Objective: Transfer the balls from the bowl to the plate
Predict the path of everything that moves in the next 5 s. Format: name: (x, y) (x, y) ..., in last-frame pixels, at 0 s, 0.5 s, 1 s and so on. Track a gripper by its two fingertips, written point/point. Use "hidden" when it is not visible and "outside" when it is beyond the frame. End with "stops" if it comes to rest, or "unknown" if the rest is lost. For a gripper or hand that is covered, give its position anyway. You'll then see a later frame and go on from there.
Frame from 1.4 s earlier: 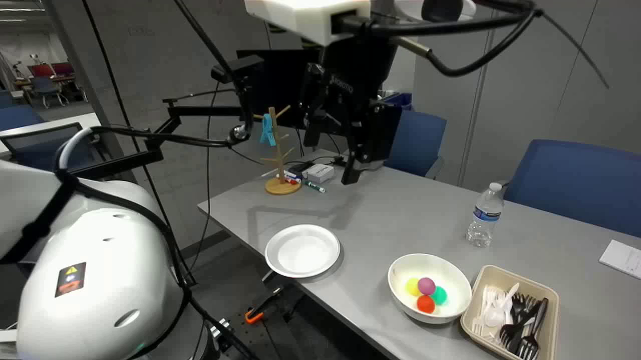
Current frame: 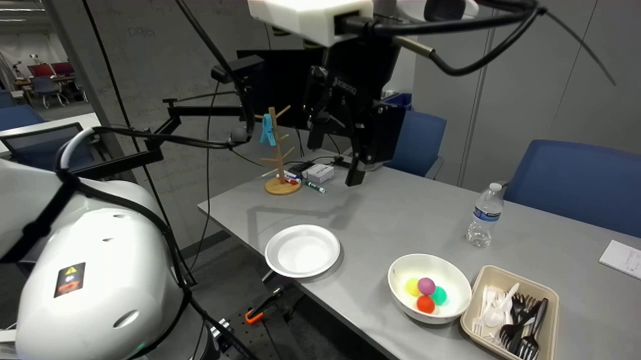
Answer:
gripper: (354, 184)/(317, 151) (414, 139)/(368, 117) (479, 85)/(426, 75) (475, 106)/(424, 93) (452, 187)/(414, 162) (442, 205)/(408, 177) (441, 206)/(407, 177) (411, 216)/(381, 189) (395, 238)/(369, 212) (432, 266)/(405, 236) (430, 270)/(403, 241)

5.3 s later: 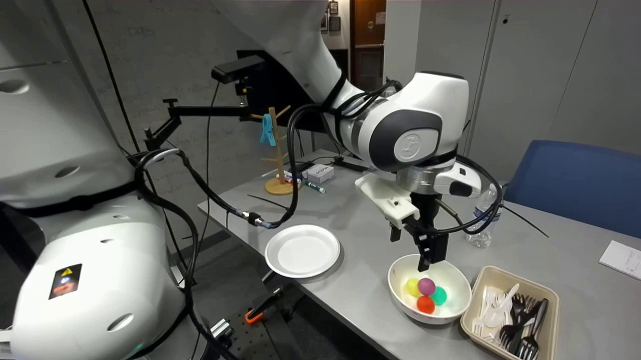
purple ball: (427, 286) (427, 286) (427, 286) (427, 286) (427, 286) (428, 287) (430, 289) (430, 286) (427, 278) (418, 254) (381, 232)
gripper: (422, 269)/(396, 242) (438, 275)/(411, 248) (439, 288)/(413, 260) (442, 296)/(416, 268) (443, 299)/(417, 271) (442, 298)/(417, 273) (433, 294)/(423, 282) (433, 293)/(423, 282) (434, 283)/(424, 273) (424, 258)/(413, 249) (387, 233)/(375, 226)

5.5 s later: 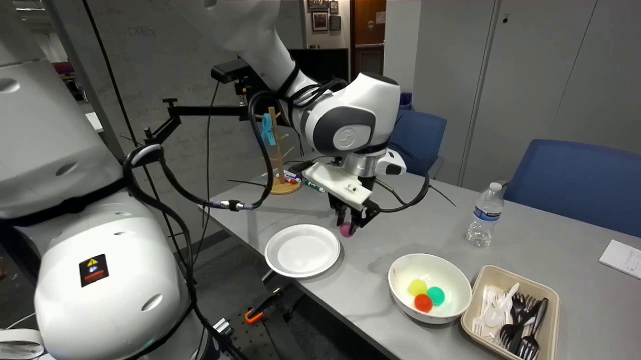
purple ball: (348, 230) (326, 235) (317, 236) (317, 243) (317, 250) (318, 255) stops
gripper: (352, 233)/(341, 225) (329, 239)/(319, 231) (320, 240)/(311, 232) (317, 248)/(308, 240) (321, 255)/(303, 239) (337, 259)/(312, 241) (378, 244)/(348, 228) (416, 260)/(386, 240) (437, 285)/(410, 260) (439, 297)/(415, 269) (438, 300)/(416, 273)

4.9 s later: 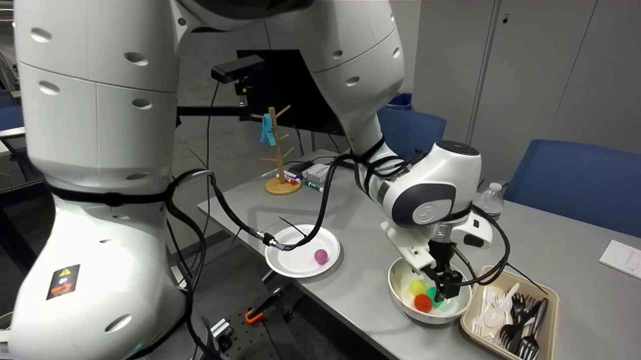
green ball: (435, 296) (435, 296) (435, 296) (435, 296) (433, 296) (431, 293) (431, 292) (431, 286) (413, 274) (390, 260) (364, 254)
gripper: (438, 299)/(416, 273) (438, 299)/(417, 272) (442, 298)/(421, 272) (442, 300)/(420, 272) (437, 307)/(416, 278) (431, 307)/(419, 291) (431, 305)/(422, 292) (433, 301)/(422, 289) (426, 298)/(414, 285) (397, 276)/(384, 265) (354, 264)/(341, 254)

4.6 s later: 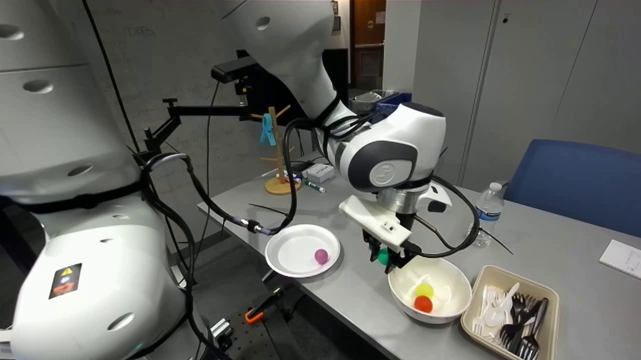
green ball: (386, 257) (358, 254) (331, 250) (312, 248) hidden (280, 256) (290, 250) (307, 254) stops
red ball: (423, 304) (427, 300) (432, 296) (435, 293) (431, 291) (424, 287) stops
gripper: (389, 272)/(375, 261) (346, 265)/(334, 254) (316, 267)/(305, 257) (312, 259)/(302, 249) (312, 262)/(300, 249) (320, 265)/(299, 243) (332, 262)/(308, 244) (362, 236)/(334, 222) (408, 242)/(377, 228) (446, 268)/(413, 249) (454, 289)/(424, 264)

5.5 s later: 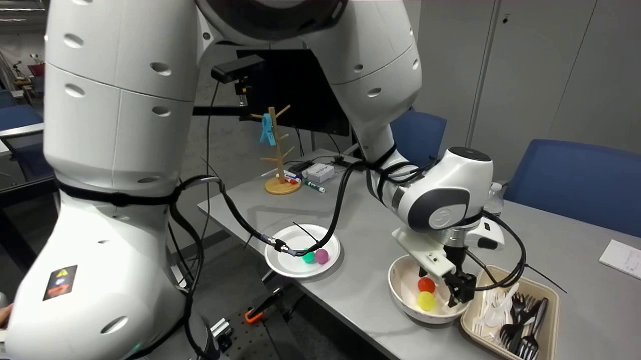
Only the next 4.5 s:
red ball: (427, 286) (428, 287) (433, 294) (432, 295) (430, 295) (426, 291) (422, 274) (392, 249) (351, 241) (325, 250)
gripper: (451, 304)/(423, 277) (448, 310)/(422, 283) (441, 311)/(420, 288) (436, 306)/(425, 294) (434, 306)/(423, 294) (427, 306)/(415, 294) (423, 290)/(410, 278) (395, 263)/(382, 254) (352, 254)/(341, 244) (322, 264)/(312, 254)

